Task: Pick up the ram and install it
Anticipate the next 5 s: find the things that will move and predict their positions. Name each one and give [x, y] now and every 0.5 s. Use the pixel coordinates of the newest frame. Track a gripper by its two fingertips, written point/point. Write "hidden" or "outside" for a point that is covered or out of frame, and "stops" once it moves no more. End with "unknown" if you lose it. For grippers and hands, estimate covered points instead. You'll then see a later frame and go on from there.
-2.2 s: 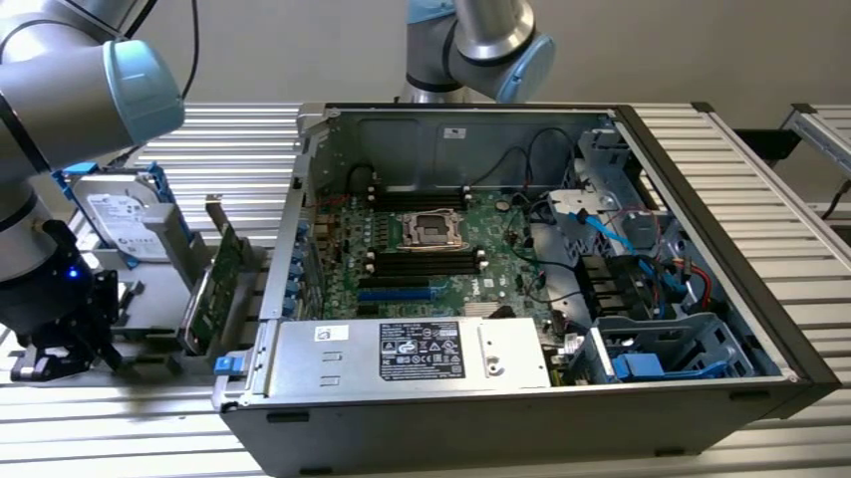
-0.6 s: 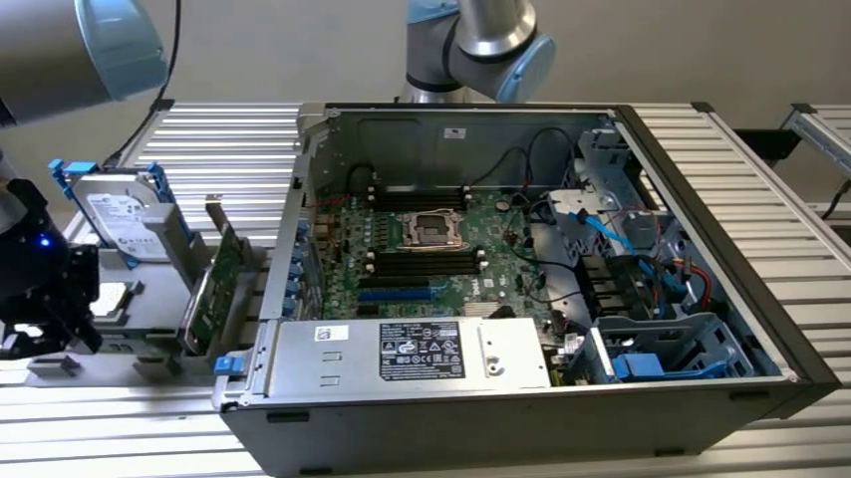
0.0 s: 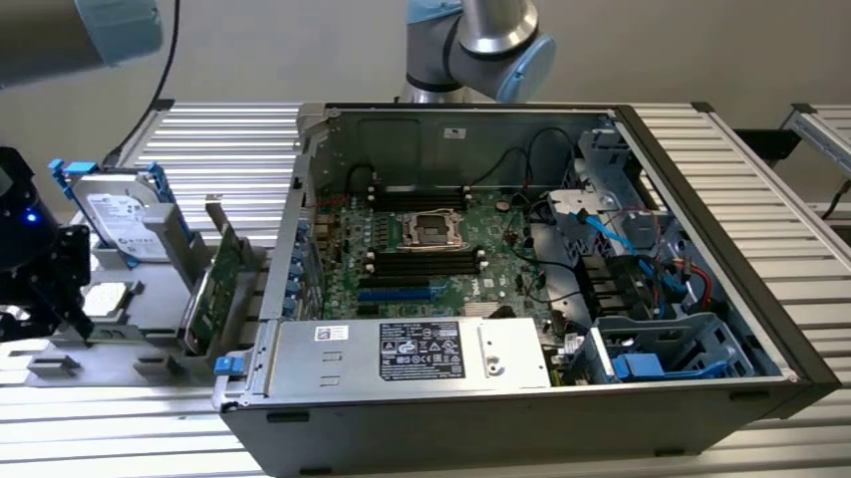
green RAM stick: [85, 332] [84, 319] [87, 305] [92, 291] [102, 278] [114, 264] [127, 250] [143, 242] [160, 237] [177, 231] [196, 230]
gripper: [80, 335]/[78, 338] [82, 322]/[79, 325] [85, 308]/[83, 311] [95, 294]/[93, 298] [109, 281]/[106, 285] [123, 267]/[121, 271] [138, 253]/[136, 256] [149, 238]/[147, 241] [173, 232]/[171, 236] [190, 232]/[188, 235] [207, 231]/[205, 234]

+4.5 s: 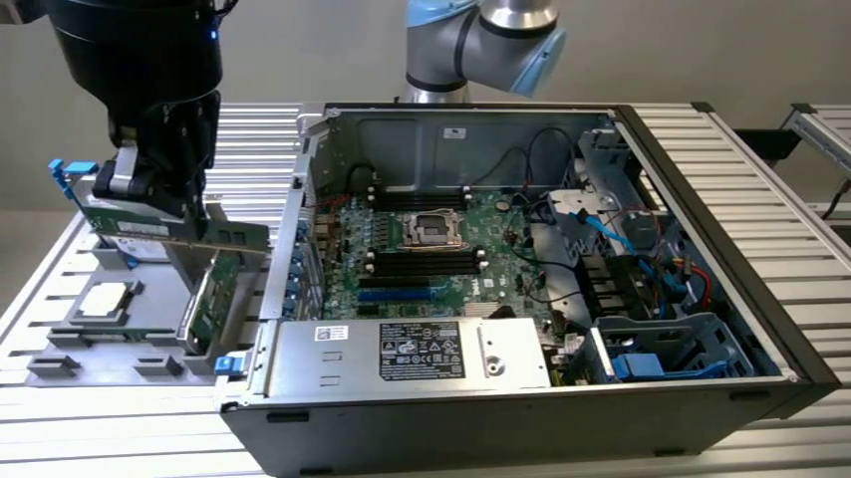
green RAM stick: [177, 231] [196, 230] [215, 229] [234, 228] [253, 227] [279, 224] [308, 220] [337, 216] [359, 211] [373, 205] [386, 199]
gripper: [190, 232]/[188, 235] [207, 231]/[205, 234] [225, 230]/[224, 234] [243, 230]/[242, 234] [267, 229]/[266, 232] [291, 226]/[290, 230] [319, 223]/[319, 227] [348, 220]/[347, 223] [369, 213]/[368, 216] [385, 206]/[385, 209] [398, 200]/[398, 202]

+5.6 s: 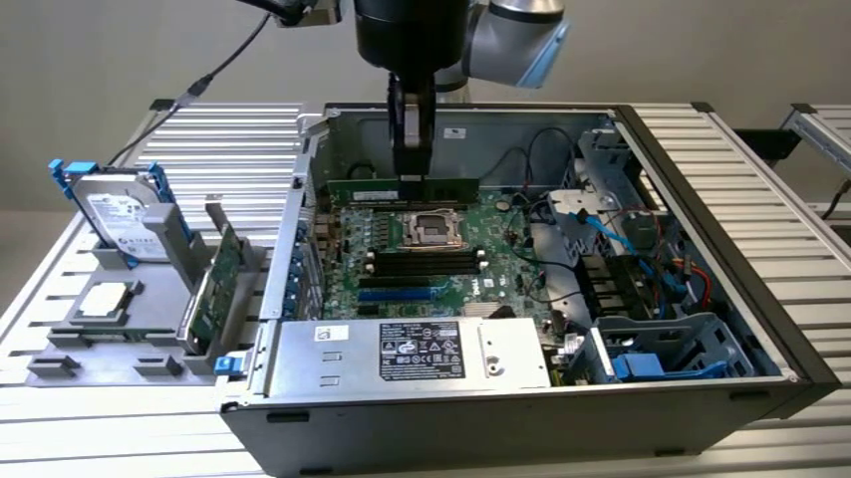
green RAM stick: [403, 191] [411, 186] [420, 182] [428, 177] [435, 174] [440, 173] stops
gripper: [411, 193]/[411, 195] [420, 187]/[420, 190] [428, 182]/[428, 185] [435, 178]/[435, 180] [443, 174]/[444, 176] [455, 172]/[456, 175] stops

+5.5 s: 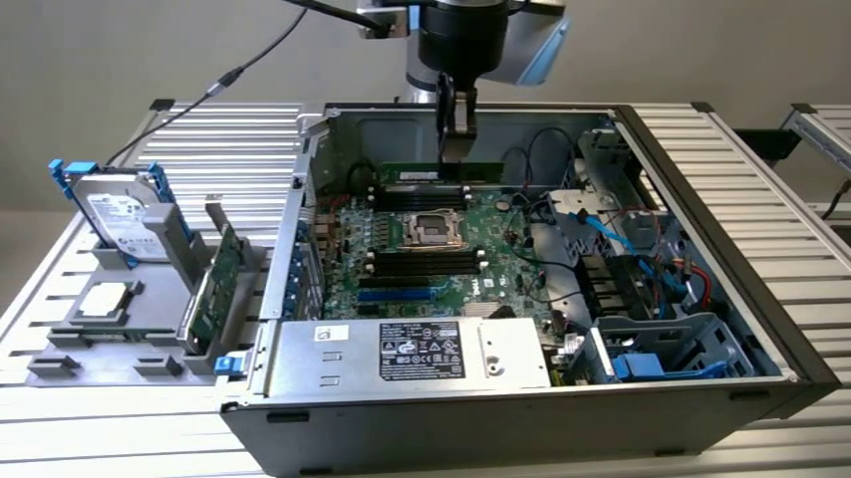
green RAM stick: [441, 173] [438, 178] [435, 184] [433, 188] [432, 192] [431, 197] [430, 201] [429, 207] [429, 215] [428, 223] [428, 228]
gripper: [447, 173]/[447, 176] [441, 180]/[441, 182] [440, 185]/[440, 187] [438, 188]/[438, 190] [436, 192]/[437, 194] [436, 197]/[436, 199] [435, 202]/[435, 205] [435, 208]/[435, 210] [434, 215]/[434, 217] [434, 223]/[434, 225] [433, 228]/[434, 231]

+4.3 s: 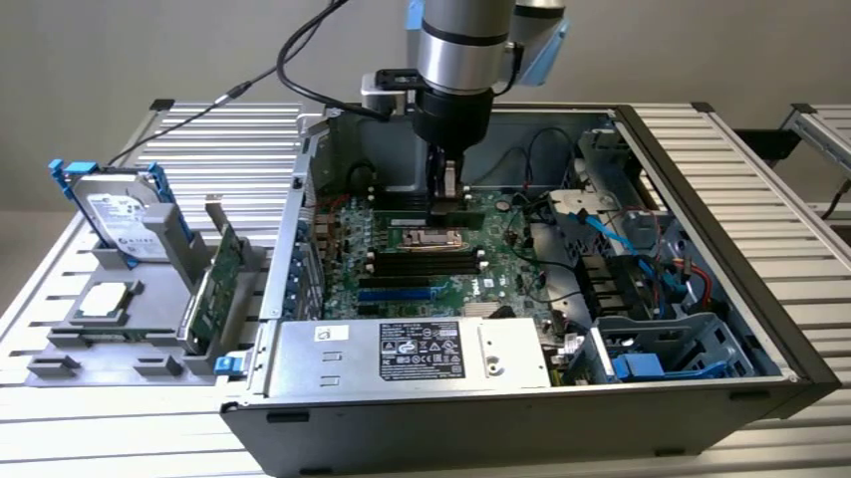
green RAM stick: [428, 220] [428, 226] [428, 231] [428, 238] [428, 240] [427, 243] [427, 244] stops
gripper: [434, 221]/[434, 223] [433, 226]/[434, 228] [433, 232]/[433, 234] [433, 237]/[433, 239] [432, 242]/[432, 244] [430, 243]/[431, 245] [430, 245]/[431, 247] [431, 246]/[431, 249] [432, 247]/[433, 250] stops

